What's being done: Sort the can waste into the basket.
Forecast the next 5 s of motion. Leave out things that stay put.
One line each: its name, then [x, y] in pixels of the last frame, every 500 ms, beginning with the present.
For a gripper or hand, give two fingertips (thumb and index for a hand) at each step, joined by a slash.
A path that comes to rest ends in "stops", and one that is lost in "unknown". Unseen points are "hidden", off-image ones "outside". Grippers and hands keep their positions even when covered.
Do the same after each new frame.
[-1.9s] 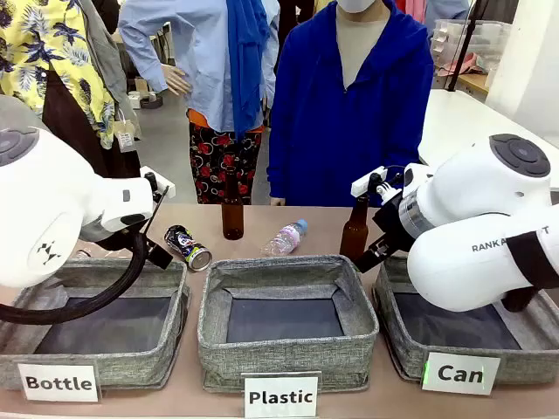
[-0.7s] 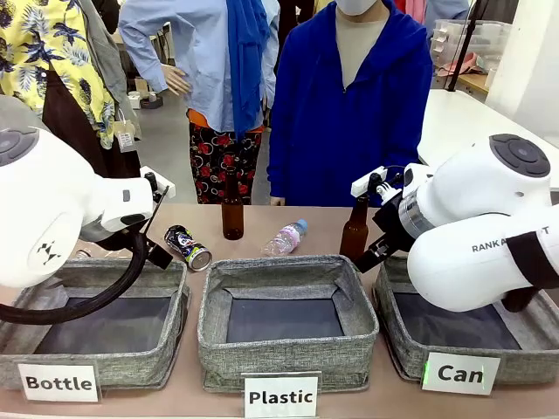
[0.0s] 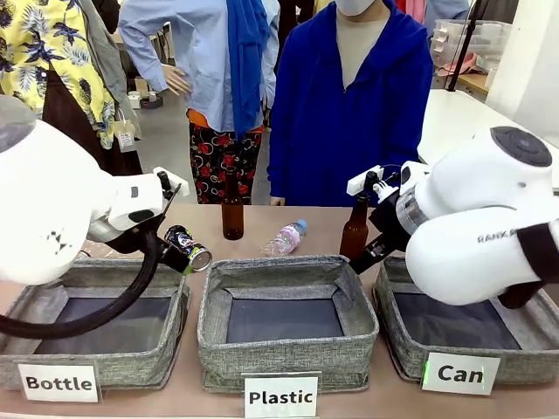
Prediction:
brown glass bottle: [232, 208] [232, 208] [232, 208] [232, 208] [232, 208] [232, 208] [235, 201] [238, 194] [186, 201] [132, 272] [139, 306]
hand on the left: [282, 209]/[276, 214] [282, 209]/[276, 214] [281, 209]/[275, 214] [283, 209]/[277, 215] [280, 207]/[273, 212] [256, 192]/[248, 196] [252, 191]/[240, 199] [254, 195]/[238, 208] [210, 196]/[182, 198] [156, 247]/[122, 257] [161, 259]/[138, 269]
robot's left gripper: [184, 269]/[154, 250] [186, 239]/[175, 244] outside/[20, 184] outside outside outside outside outside outside outside outside
robot's right gripper: [384, 244]/[354, 265] [394, 247]/[370, 242] [554, 211]/outside outside outside outside [529, 194]/[507, 161] [505, 207]/[462, 190] [504, 209]/[460, 196] [474, 216]/[435, 211] [448, 226]/[412, 222]

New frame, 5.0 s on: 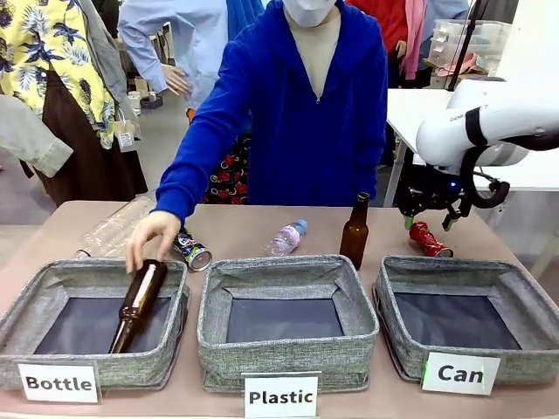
small plastic bottle with blue cap: [285, 239] [285, 239] [285, 239] [285, 239] [285, 239] [285, 239] [285, 239] [284, 239] [283, 240] [277, 244] [268, 251]
hand on the left: [161, 259]/[138, 269] [231, 214]/[220, 215] [270, 201]/[264, 203] [274, 206]/[268, 210] [268, 209]/[263, 213] [270, 208]/[265, 212] [270, 199]/[264, 202] [276, 197]/[265, 197] [295, 226]/[277, 226] [297, 240]/[273, 242] [289, 242]/[260, 249]
robot's left gripper: outside outside [10, 169]/[29, 218] [50, 182]/[59, 229] [43, 179]/[55, 227] stops
robot's right gripper: [448, 226]/[412, 222] [448, 235]/[412, 232] [447, 239]/[411, 235] [435, 244]/[420, 242] [431, 241]/[430, 241] [430, 238]/[428, 238] [432, 238]/[422, 238] [439, 242]/[417, 240] [443, 244]/[409, 241] [445, 245]/[410, 242] [448, 244]/[413, 240]

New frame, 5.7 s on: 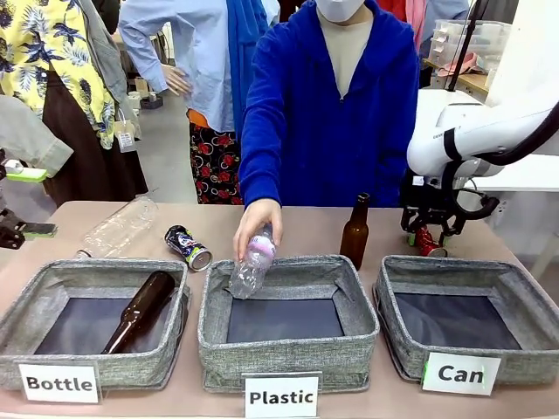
crushed red can: [429, 243] [435, 230] [440, 217] [475, 199] [514, 227] [522, 266] [513, 283] [491, 317] [478, 338] stops
brown glass bottle: [355, 234] [355, 234] [355, 234] [355, 234] [355, 234] [355, 234] [355, 234] [355, 234] [355, 234] [354, 233] [351, 215]
small plastic bottle with blue cap: [254, 261] [282, 288] [309, 314] [317, 314] stops
hand on the left: [277, 244]/[242, 259] [276, 219]/[255, 230] [274, 194]/[269, 201] [262, 186]/[256, 189] [263, 204]/[259, 208] [262, 207]/[256, 211] [263, 208]/[257, 213] outside outside [284, 206]/[277, 211] [304, 196]/[297, 204]
hand on the right: outside outside outside outside outside outside outside outside [346, 190]/[341, 209] [353, 221]/[362, 244] [339, 210]/[344, 229]
robot's right gripper: [431, 245]/[427, 245] [436, 243]/[423, 242] [431, 229]/[431, 229] [458, 205]/[458, 205] [492, 240]/[492, 240] [512, 297]/[512, 299] [514, 286]/[519, 298] [506, 265]/[514, 290] [491, 253]/[485, 259] [492, 210]/[504, 171] [483, 165]/[505, 115]

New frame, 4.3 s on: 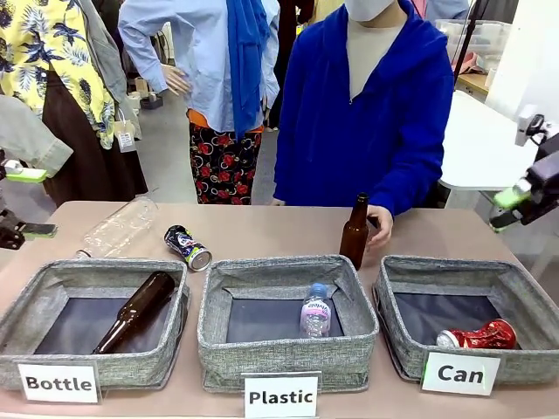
brown glass bottle: [355, 234] [354, 232] [348, 189] [307, 184] [192, 221] [143, 243] [138, 255] [133, 266] [129, 278] [124, 290] [119, 302]
hand on the left: [282, 207]/[276, 212] [286, 204]/[279, 209] [331, 182]/[324, 198] [310, 171]/[303, 194] [210, 197]/[196, 206] outside outside outside outside outside outside
hand on the right: [362, 215]/[369, 242] [339, 231]/[351, 247] [338, 177]/[335, 202] [326, 165]/[317, 188] [305, 171]/[300, 188] outside outside outside outside outside outside
robot's left gripper: [44, 181]/[55, 229] [44, 181]/[55, 229] [44, 181]/[55, 229] [44, 181]/[55, 229] [65, 159]/[71, 205] outside/[8, 168] outside outside outside [42, 129]/[51, 179] [164, 175]/[134, 200]
robot's right gripper: [494, 231]/[496, 210] [488, 169]/[511, 118] stops

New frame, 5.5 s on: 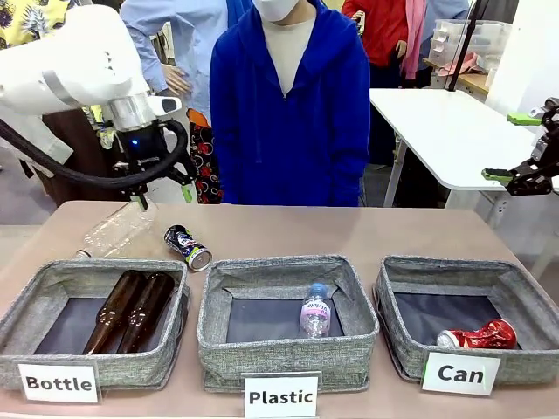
large clear plastic bottle: [118, 229] [118, 229] [137, 219] [160, 207] [184, 194] [272, 243] [286, 271] [279, 291] [271, 311] stops
hand on the left: outside [194, 177]/[181, 184] [200, 178]/[180, 183] [209, 178]/[178, 182] [217, 179]/[177, 181] [275, 214]/[245, 229] [286, 217]/[265, 232] [282, 211]/[269, 221] [278, 204]/[273, 209] [267, 206]/[261, 211] [263, 207]/[256, 211]
robot's left gripper: [190, 202]/[150, 209] [207, 206]/[168, 218] [205, 201]/[166, 214] [179, 226]/[133, 240] [6, 212]/outside outside [32, 183]/[24, 223] [127, 173]/[94, 204] [101, 182]/[68, 214] [161, 201]/[120, 212] [176, 218]/[151, 210]

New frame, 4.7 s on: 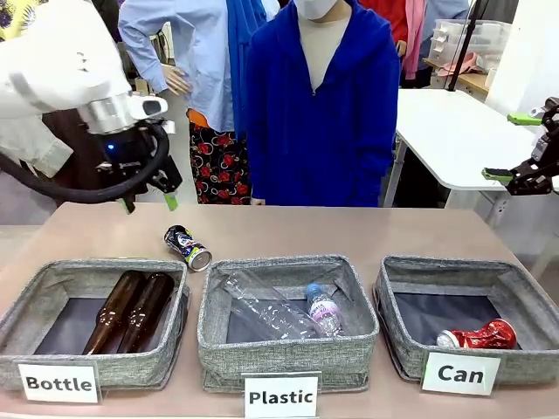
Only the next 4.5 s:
hand on the left: [262, 207]/[256, 211] [263, 207]/[257, 211] [277, 208]/[272, 212] [300, 209]/[293, 213] [306, 208]/[300, 212] [304, 207]/[298, 212] [300, 207]/[293, 211] [297, 206]/[291, 211] stops
robot's left gripper: [174, 208]/[135, 211] [170, 221]/[157, 207] [163, 191]/[176, 165] [183, 183]/[198, 155] [177, 183]/[192, 155] [172, 219]/[197, 196] [173, 251]/[199, 228] [174, 262]/[199, 240] [188, 253]/[190, 252] [188, 253]/[190, 251]

